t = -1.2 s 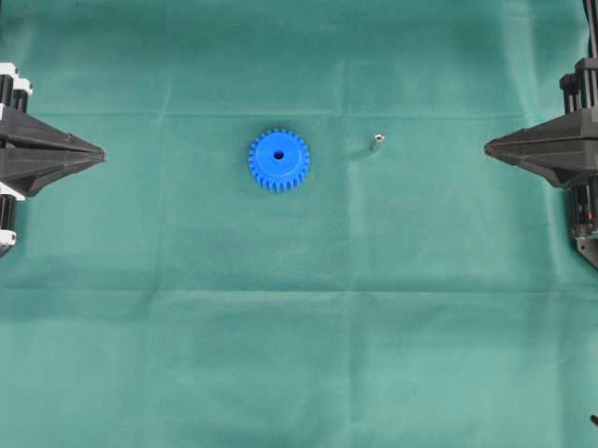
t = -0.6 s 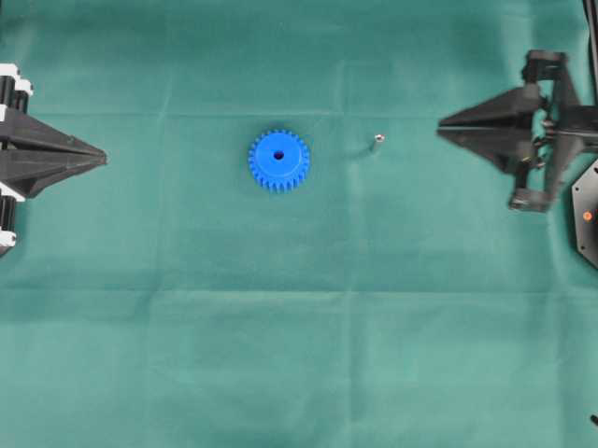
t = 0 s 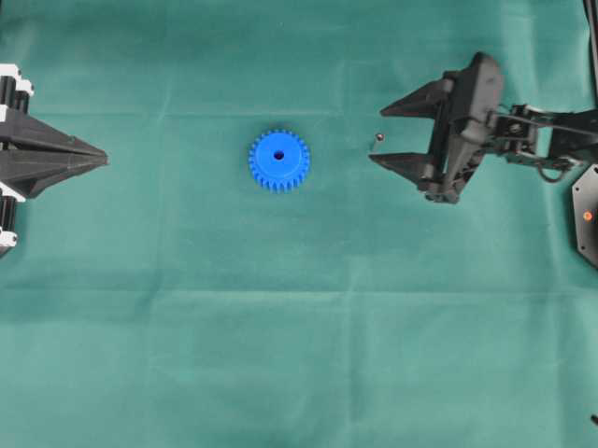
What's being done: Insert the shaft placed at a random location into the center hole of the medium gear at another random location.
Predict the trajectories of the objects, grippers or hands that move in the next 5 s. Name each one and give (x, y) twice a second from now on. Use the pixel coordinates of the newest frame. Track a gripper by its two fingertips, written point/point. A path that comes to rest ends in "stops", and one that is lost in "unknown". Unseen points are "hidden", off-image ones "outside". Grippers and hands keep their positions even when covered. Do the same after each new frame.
small metal shaft: (377, 143) (377, 143) (376, 142) (373, 134) (372, 127) (338, 133) (284, 142) (281, 144) (277, 146) stops
robot's right gripper: (368, 161)/(380, 108) (366, 162)/(378, 117) (370, 142)/(372, 135) (367, 131)/(370, 123) (366, 124)/(368, 115) (346, 127)/(348, 118) (276, 139)/(277, 131) (265, 140)/(267, 132) stops

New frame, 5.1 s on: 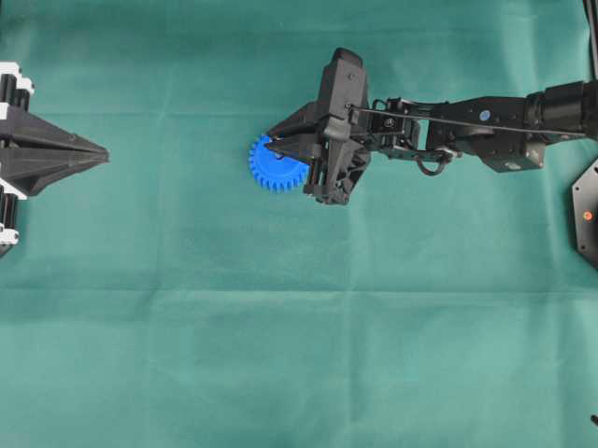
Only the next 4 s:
robot's right gripper: (264, 143)/(265, 135) (266, 150)/(268, 142) (267, 152)/(269, 144) (266, 162)/(271, 135) (264, 173)/(273, 125) (263, 162)/(273, 111) (280, 165)/(289, 113) (327, 169)/(336, 117) (332, 170)/(341, 118)

